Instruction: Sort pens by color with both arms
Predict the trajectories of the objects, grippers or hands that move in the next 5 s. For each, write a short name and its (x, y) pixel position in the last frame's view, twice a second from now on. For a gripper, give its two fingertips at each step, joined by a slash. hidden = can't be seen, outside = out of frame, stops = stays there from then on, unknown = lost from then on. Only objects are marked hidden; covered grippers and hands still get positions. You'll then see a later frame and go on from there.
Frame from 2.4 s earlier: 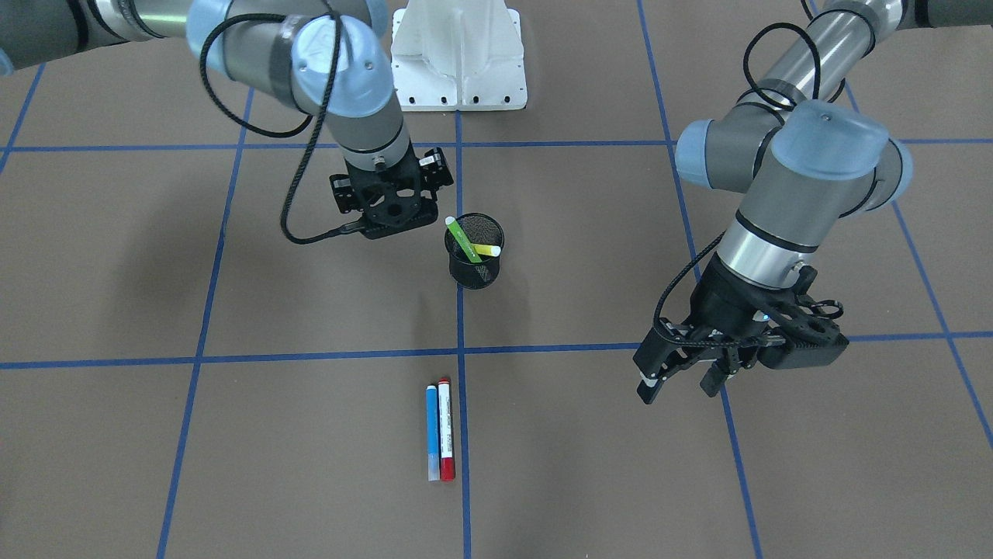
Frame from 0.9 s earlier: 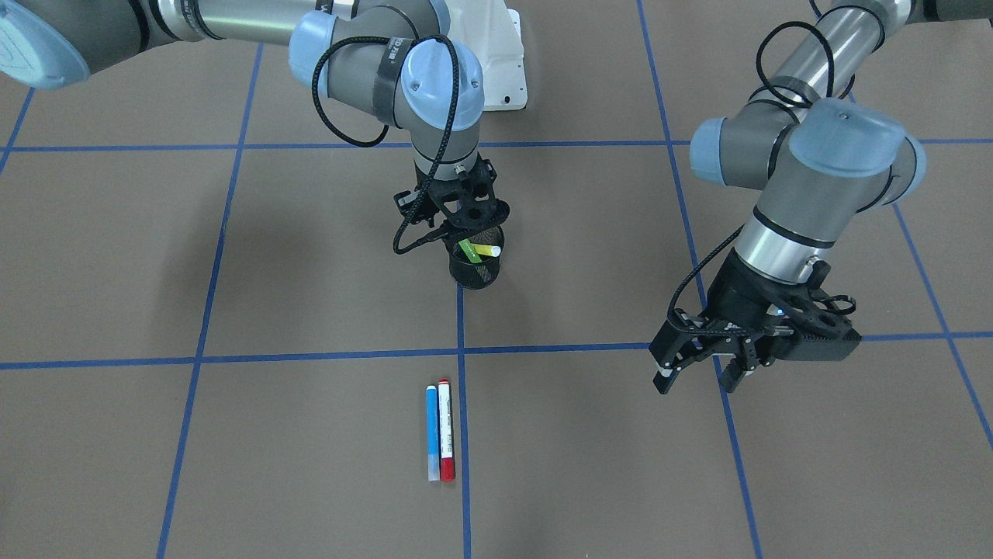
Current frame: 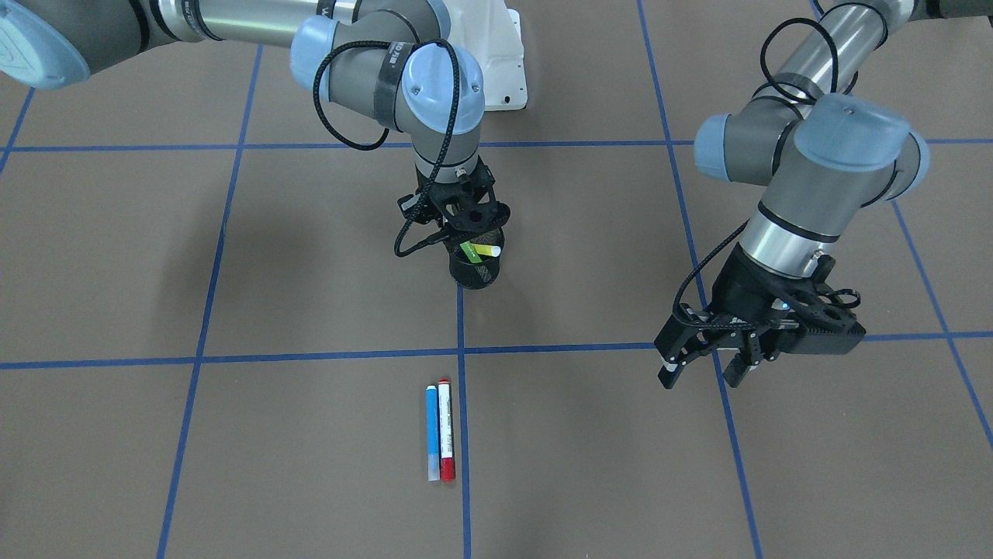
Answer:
green highlighter pen: (467, 247) (466, 240) (464, 233) (449, 215) (444, 236) (450, 285) (457, 334) (469, 374) (481, 413) (482, 435) (472, 439)
robot's right gripper: (455, 215)/(439, 222) (453, 216)/(444, 219) (454, 208)/(445, 212) (430, 176)/(420, 180) (407, 167)/(395, 171) (417, 217)/(405, 220) (453, 283)/(441, 284) (496, 368)/(484, 367) (493, 386)/(482, 384) (486, 394)/(476, 392) (488, 397)/(467, 395)

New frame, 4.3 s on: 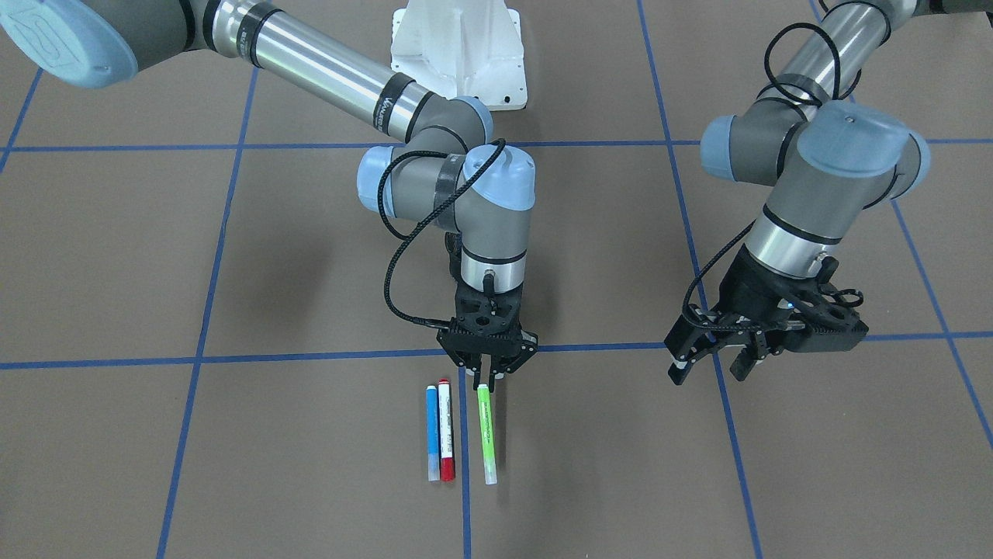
green highlighter pen: (487, 433) (477, 437) (469, 439) stops
robot's left gripper: (731, 377)/(674, 380) (733, 384)/(677, 387) (731, 386)/(674, 389) (701, 356)/(646, 356) (625, 264)/(568, 271) (576, 227)/(519, 241) (523, 250)/(467, 270) (523, 251)/(473, 269) (517, 255)/(486, 266) (509, 250)/(481, 259) (504, 247)/(480, 254)
robot's right gripper: (489, 389)/(479, 387) (483, 397)/(472, 396) (504, 394)/(458, 391) (472, 393)/(404, 390) (402, 396)/(332, 385) (370, 394)/(300, 383) (354, 392)/(284, 384) (350, 390)/(280, 384) stops

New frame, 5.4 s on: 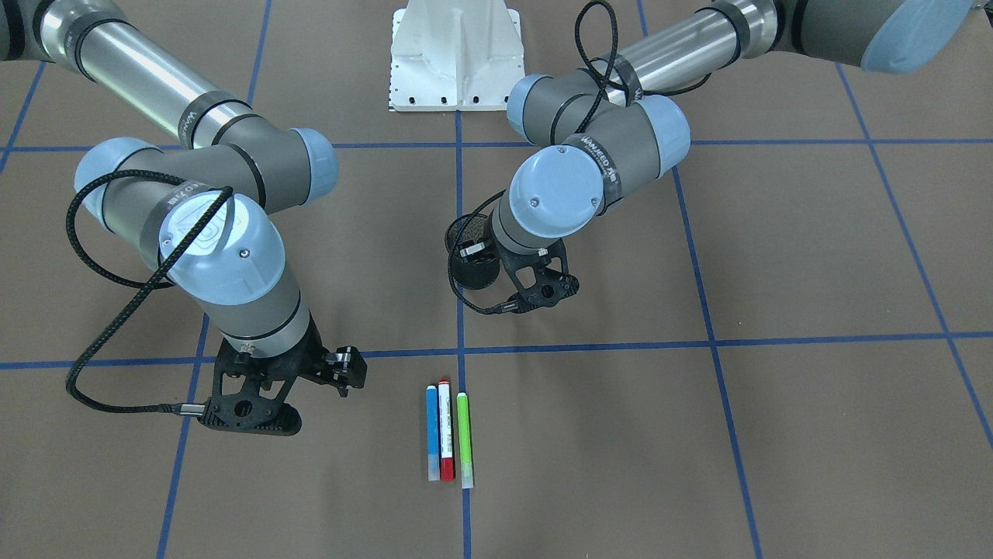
yellow highlighter pen: hidden hidden hidden hidden hidden (548, 318) (549, 397) (550, 477) (546, 522) (531, 502) (520, 492)
robot's left gripper: (504, 247)/(482, 254) (499, 249)/(488, 253) (502, 225)/(492, 228) (525, 167)/(513, 170) (563, 200)/(550, 203) (590, 302)/(576, 305) (590, 419)/(576, 423) (568, 487)/(556, 491) (556, 472)/(545, 476) (543, 460)/(534, 465) (530, 449)/(521, 453)
robot's right gripper: (342, 390)/(272, 385) (340, 390)/(270, 385) (339, 390)/(269, 386) (337, 392)/(267, 387) (333, 393)/(262, 389) (323, 399)/(250, 394) (314, 406)/(242, 402) (307, 410)/(236, 406) stops

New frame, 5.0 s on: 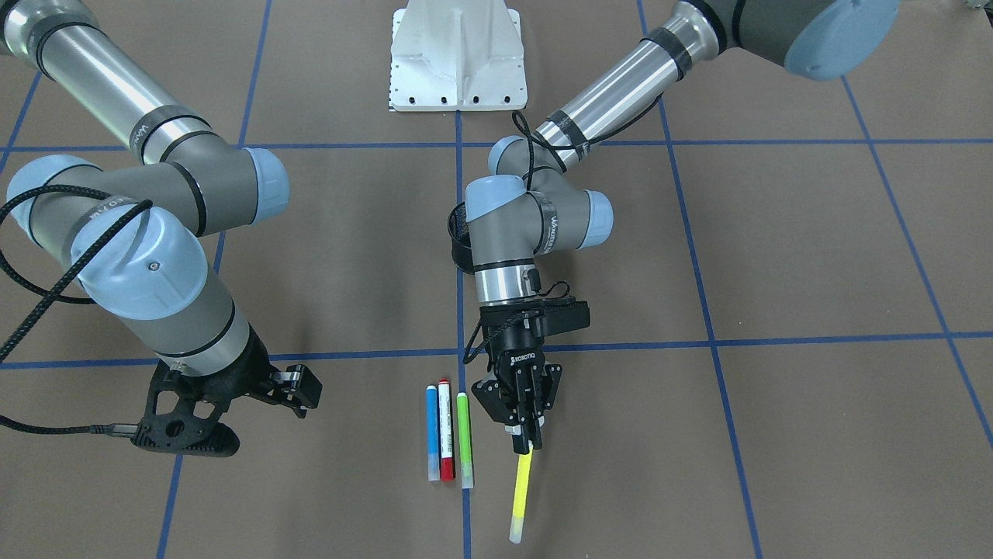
yellow highlighter pen: (521, 492) (508, 483) (504, 474) (502, 466) stops
robot's left gripper: (532, 450)/(523, 454) (517, 440)/(508, 444) (523, 436)/(502, 443) (519, 413)/(455, 423) (560, 404)/(488, 412) (668, 420)/(594, 427) (822, 419)/(743, 414) outside/(913, 388) outside outside outside
robot's right gripper: (302, 411)/(231, 407) (301, 412)/(230, 407) (299, 413)/(229, 408) (291, 416)/(219, 413) (259, 425)/(181, 427) (225, 418)/(143, 422) (146, 410)/(65, 414) (9, 403)/outside outside outside outside

